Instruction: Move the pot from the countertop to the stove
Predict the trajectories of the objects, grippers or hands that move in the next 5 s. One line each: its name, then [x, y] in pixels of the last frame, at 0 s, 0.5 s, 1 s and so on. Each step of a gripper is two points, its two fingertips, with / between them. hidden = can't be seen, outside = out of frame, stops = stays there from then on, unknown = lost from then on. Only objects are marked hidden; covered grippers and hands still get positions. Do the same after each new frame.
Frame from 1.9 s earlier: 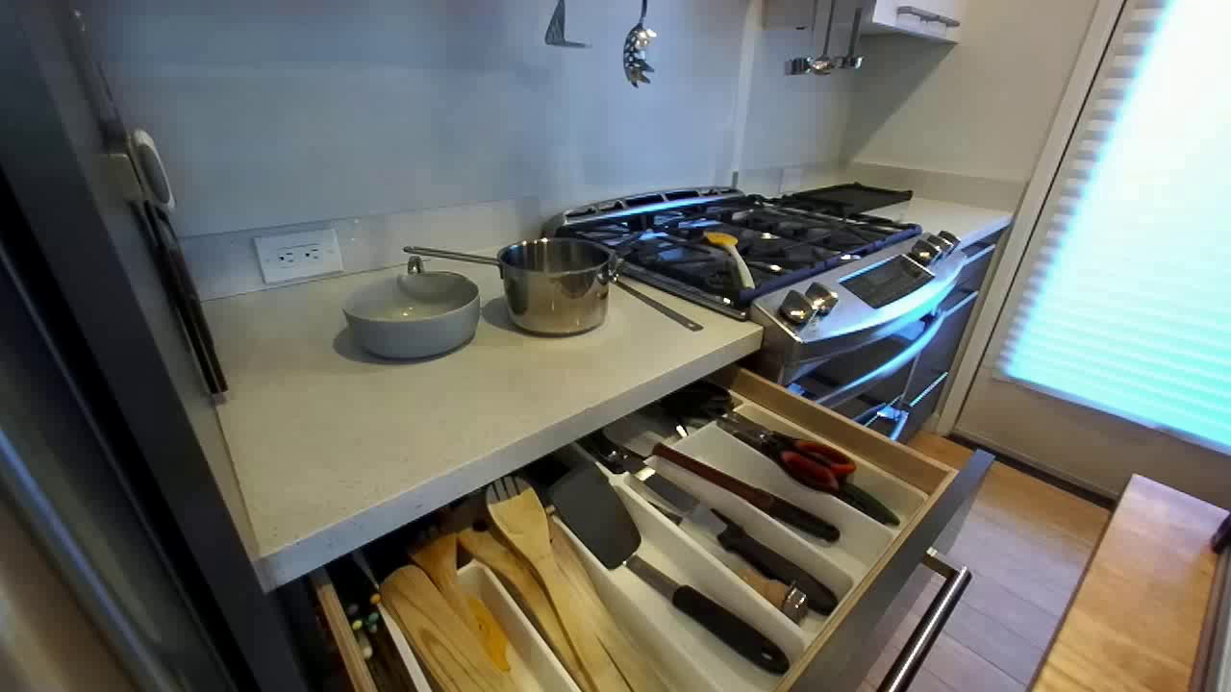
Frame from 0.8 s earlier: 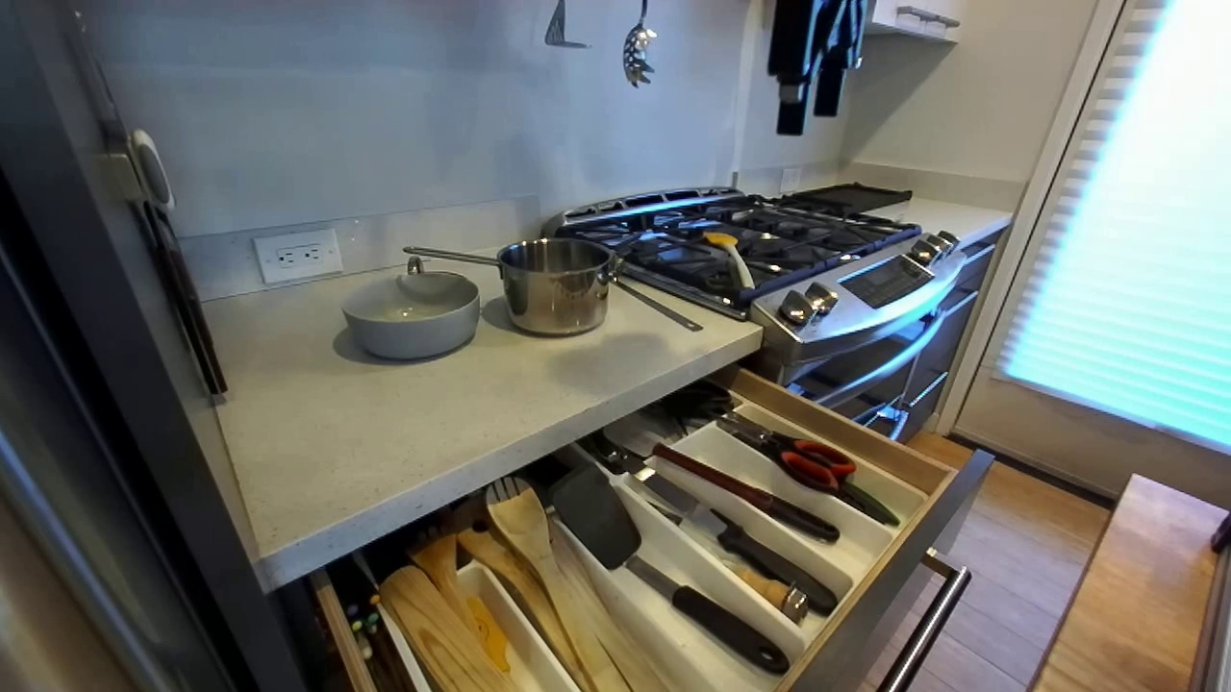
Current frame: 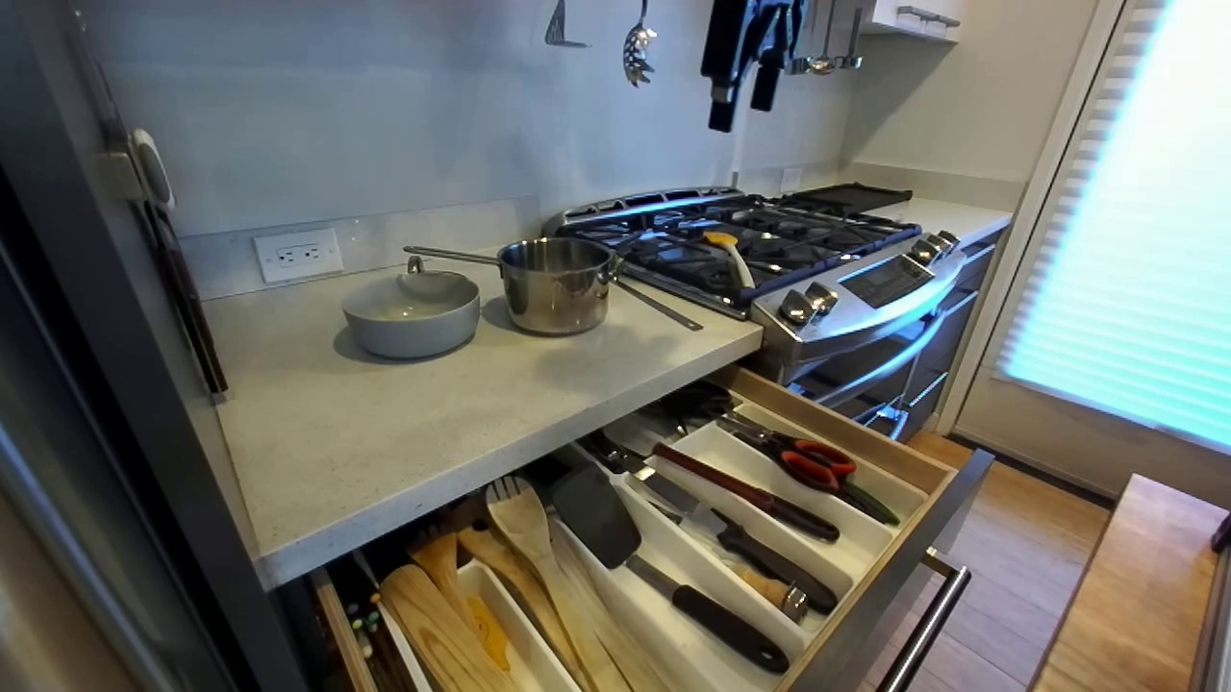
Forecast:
stainless steel pot: [552, 284] [552, 284] [552, 284] [552, 284] [553, 284] [567, 282] [586, 278] [570, 283] [562, 288] [562, 288] [572, 287]
gripper: [760, 110]/[723, 130] [630, 154]/[598, 179] [589, 222]/[569, 250] [576, 217]/[554, 245] [580, 258]/[563, 283] [569, 279]/[564, 286] [569, 272]/[568, 274] [550, 274]/[548, 276] [548, 274]/[537, 283] [567, 276]/[548, 290] [561, 288]/[558, 290]

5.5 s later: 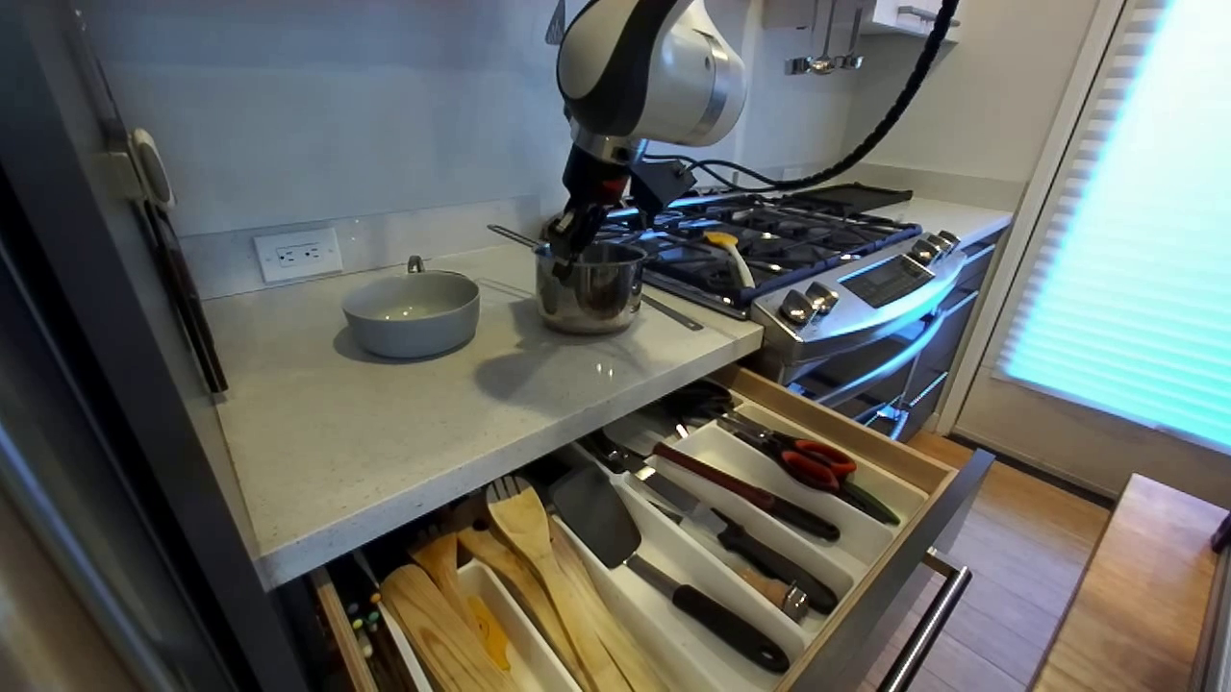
stainless steel pot: [587, 284] [628, 240] [714, 202] [793, 199] [812, 192] [824, 182] [839, 179] [827, 185] [815, 199] [810, 212] [806, 215]
gripper: [563, 276]/[561, 278] [599, 227]/[597, 229] [692, 196]/[690, 198] [768, 192]/[766, 194] [797, 175]/[794, 177] [761, 169]/[758, 170] [813, 155]/[810, 156] [778, 165]/[774, 167] [782, 178]/[779, 179] [781, 193]/[778, 194] [773, 200]/[770, 201]

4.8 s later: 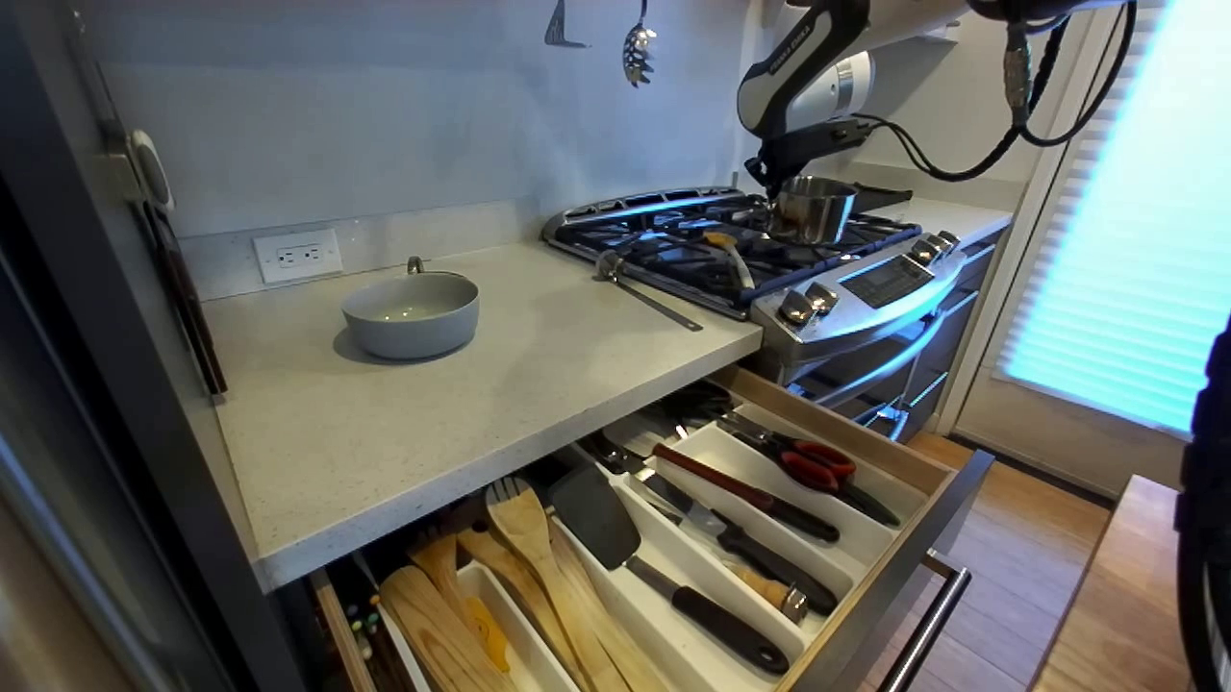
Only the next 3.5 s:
gripper: [777, 193]/[774, 194] [772, 201]/[765, 204] [783, 164]/[753, 176] [778, 158]/[740, 176] [720, 215]/[687, 230] [649, 255]/[625, 276] [550, 224]/[516, 256] [571, 180]/[529, 219]

